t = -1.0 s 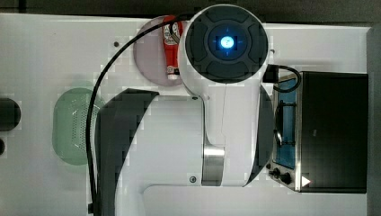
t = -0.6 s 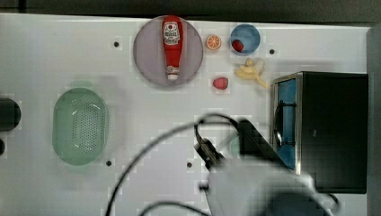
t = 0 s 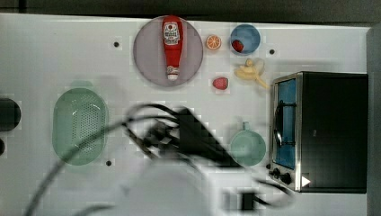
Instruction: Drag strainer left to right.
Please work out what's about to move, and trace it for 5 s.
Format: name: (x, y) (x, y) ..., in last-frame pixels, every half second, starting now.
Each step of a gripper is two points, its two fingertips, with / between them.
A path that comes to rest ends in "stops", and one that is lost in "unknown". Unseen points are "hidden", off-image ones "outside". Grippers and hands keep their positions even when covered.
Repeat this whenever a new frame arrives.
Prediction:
green oval strainer: (80, 126) (80, 126) (80, 126) (83, 127) (89, 128) (92, 128) (101, 126) (133, 124) (163, 122) (188, 121) (203, 121)
gripper: (198, 169)/(165, 134) (107, 159)/(86, 133) (73, 155)/(62, 127) (90, 148)/(88, 122) (110, 146)/(110, 122) (114, 140)/(115, 117) (121, 142)/(122, 118) (152, 140)/(155, 116) (179, 138)/(181, 114) (204, 137)/(205, 114) (222, 137)/(222, 112)

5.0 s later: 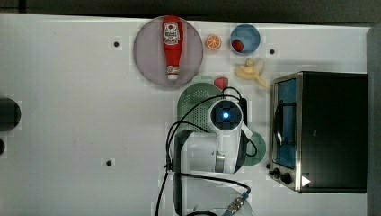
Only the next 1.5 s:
gripper: (222, 136)/(221, 112) (215, 136)/(202, 114) (226, 126)/(205, 98) (223, 158)/(194, 122)

